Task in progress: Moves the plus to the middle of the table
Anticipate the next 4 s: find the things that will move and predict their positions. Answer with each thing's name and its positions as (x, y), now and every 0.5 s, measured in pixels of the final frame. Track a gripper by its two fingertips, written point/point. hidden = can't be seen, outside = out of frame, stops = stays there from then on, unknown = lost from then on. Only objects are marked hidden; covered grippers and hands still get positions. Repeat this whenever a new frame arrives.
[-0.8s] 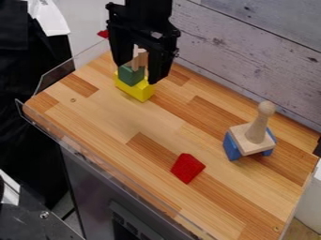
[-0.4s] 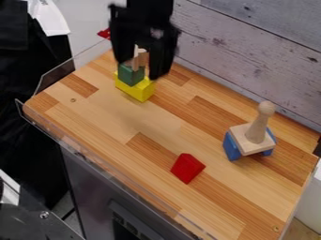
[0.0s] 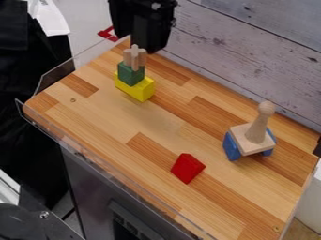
wooden plus-shaped block: (135, 57) (135, 57) (135, 57) (137, 61) (142, 66) (147, 79) (159, 122) (155, 126) (156, 126)
black robot gripper: (123, 36)/(153, 52) (120, 43)/(147, 57) (118, 51)/(141, 62) (121, 59)/(143, 69) (129, 67)/(149, 76) (138, 82)/(156, 90) (149, 122)/(167, 130) (144, 128)/(163, 138) (137, 89)/(171, 105)

